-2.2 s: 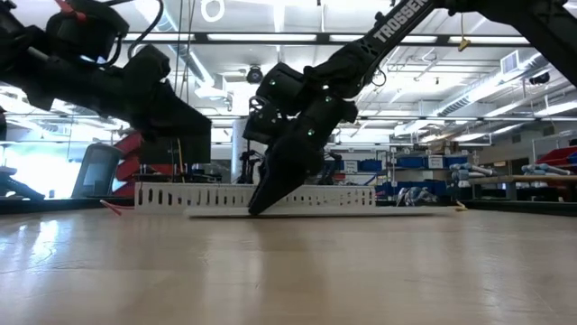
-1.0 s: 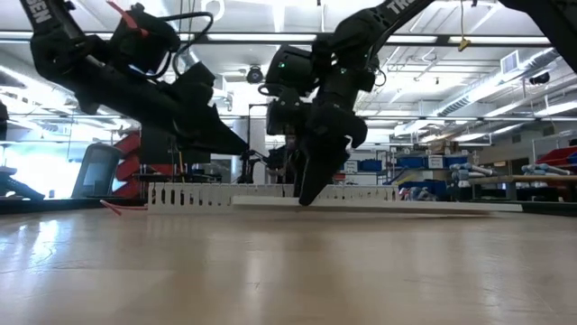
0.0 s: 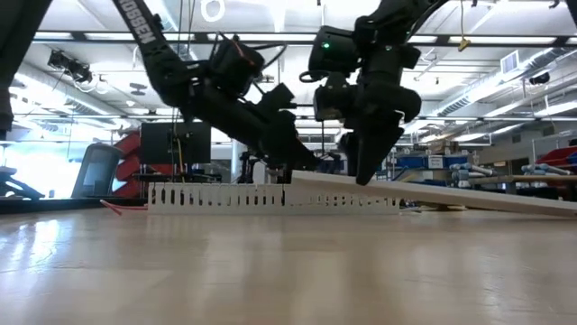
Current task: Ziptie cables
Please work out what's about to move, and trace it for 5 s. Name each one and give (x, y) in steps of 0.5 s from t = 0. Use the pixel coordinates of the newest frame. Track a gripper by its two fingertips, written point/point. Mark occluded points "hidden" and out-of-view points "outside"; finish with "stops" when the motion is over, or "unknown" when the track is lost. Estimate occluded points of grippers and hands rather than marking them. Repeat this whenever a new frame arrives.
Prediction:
white slotted cable duct: (274, 200) (274, 200) (274, 200) (271, 200) (266, 200) (261, 200) (253, 200) (245, 200) (245, 199) (249, 199) (251, 200)
long white duct cover: (440, 194) (449, 195) (458, 196) (462, 195) (462, 193) (462, 191) stops
robot's left gripper: (312, 163)/(319, 163) (329, 157)/(339, 159) (338, 161)/(347, 160) (355, 189)/(365, 189) (342, 210)/(347, 211) (317, 214)/(319, 211) (307, 221)/(306, 218) (293, 220)/(288, 216) (307, 214)/(306, 211) (309, 214)/(309, 209) (346, 188)/(348, 184)
robot's right gripper: (360, 182)/(351, 189) (382, 188)/(375, 194) (382, 187)/(376, 194) (379, 186)/(374, 193) (378, 187)/(373, 193) (379, 188)/(375, 193) (383, 152)/(379, 155) (384, 170)/(378, 171) (385, 170)/(378, 172) stops

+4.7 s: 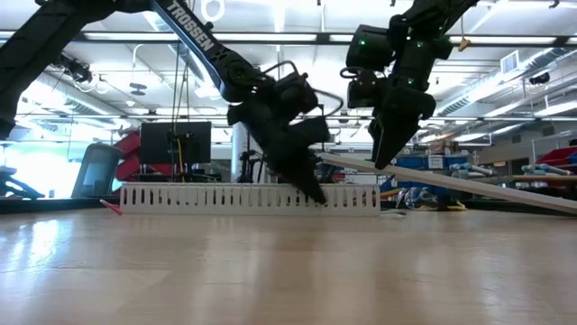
white slotted cable duct: (251, 200) (251, 200) (252, 200) (249, 200) (234, 200) stops
long white duct cover: (463, 186) (463, 186) (460, 195) (458, 196) (446, 193) (444, 194) (435, 196) stops
bundle of colored cables: (252, 201) (252, 201) (253, 201) (251, 201) (242, 201) stops
robot's left gripper: (323, 207)/(323, 202) (355, 186)/(357, 182) (358, 191)/(361, 189) (349, 200)/(351, 198) (332, 202)/(332, 199) (330, 197)/(331, 193) (334, 193)/(339, 191) (336, 183)/(338, 182) (313, 153)/(315, 150) (286, 136)/(290, 129) (284, 137)/(290, 130)
robot's right gripper: (388, 171)/(382, 173) (390, 171)/(383, 173) (408, 173)/(399, 175) (400, 163)/(393, 165) (384, 157)/(380, 159) (374, 153)/(371, 156) (373, 153)/(369, 155) (376, 154)/(373, 157) (408, 168)/(405, 170) (394, 142)/(394, 147) (385, 168)/(382, 170)

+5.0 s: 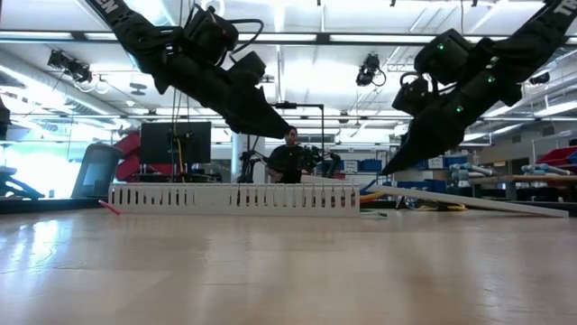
white slotted cable duct: (234, 200) (234, 200) (234, 200) (234, 200) (234, 200) (234, 200) (234, 200) (234, 200) (234, 200) (224, 200) (217, 200)
long white duct cover: (435, 197) (435, 197) (436, 197) (437, 197) (439, 196) (448, 179) (460, 166) (471, 163) (476, 167) (468, 175) (461, 185)
bundle of colored cables: (243, 201) (243, 201) (243, 201) (243, 201) (243, 201) (243, 201) (243, 201) (243, 201) (243, 201) (231, 201) (222, 201)
robot's left gripper: (284, 137)/(290, 130) (282, 138)/(290, 132) (281, 139)/(290, 132) (281, 139)/(289, 133) (282, 140)/(290, 135) (287, 145)/(292, 141) (319, 176)/(323, 168) (338, 188)/(336, 186) (337, 199)/(335, 198) (328, 205)/(327, 206) (312, 206)/(309, 207)
robot's right gripper: (385, 168)/(382, 170) (384, 179)/(375, 180) (370, 189)/(362, 187) (369, 189)/(363, 188) (369, 189)/(363, 188) (370, 162)/(366, 163) (381, 140)/(380, 143) (386, 145)/(385, 148) (395, 150)/(393, 156) (394, 166)/(391, 172) (388, 177)/(386, 182)

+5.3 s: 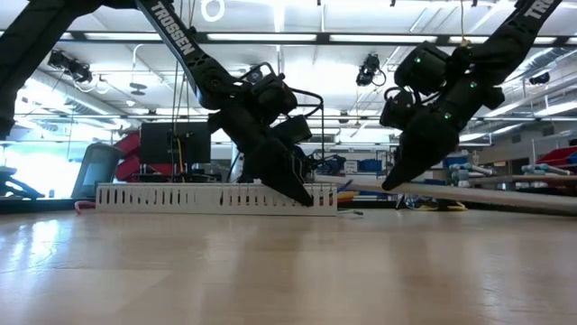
robot's left gripper: (312, 206)/(308, 207) (311, 206)/(308, 208) (311, 207)/(308, 208) (311, 207)/(308, 208) (320, 201)/(319, 201) (334, 193)/(334, 194) (333, 196)/(333, 197) (331, 197)/(331, 198) (330, 198)/(330, 199) (324, 200)/(322, 201) (324, 200)/(323, 200)
robot's right gripper: (383, 186)/(380, 189) (383, 195)/(379, 193) (381, 184)/(378, 180) (384, 189)/(380, 187) (384, 188)/(380, 187) (384, 171)/(381, 171) (392, 175)/(388, 175) (397, 191)/(392, 192) (394, 197)/(390, 196) (385, 189)/(382, 187) (392, 193)/(387, 192)

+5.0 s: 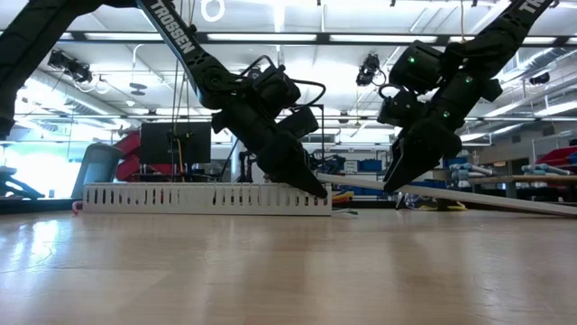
robot's left gripper: (324, 200)/(323, 200) (324, 197)/(322, 197) (323, 198)/(323, 195) (320, 199)/(322, 195) (312, 203)/(313, 201) (319, 197)/(321, 195) stops
robot's right gripper: (392, 193)/(387, 192) (392, 193)/(386, 191) (391, 192)/(386, 191) (391, 192)/(386, 191) (388, 190)/(384, 189) (387, 189)/(383, 189) (387, 189)/(382, 188) (388, 192)/(382, 191) (376, 182)/(371, 183) (383, 182)/(377, 185) (388, 186)/(382, 188)

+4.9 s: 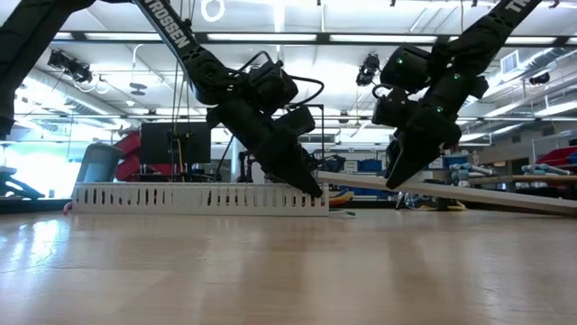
robot's right gripper: (388, 186)/(382, 188) (390, 187)/(383, 189) (388, 187)/(381, 188) (372, 176)/(368, 179) (364, 169)/(360, 173) (360, 196)/(357, 194) (357, 193)/(355, 192) (358, 195)/(357, 194) (358, 194)/(357, 194) (364, 180)/(359, 182) (368, 184)/(362, 184)

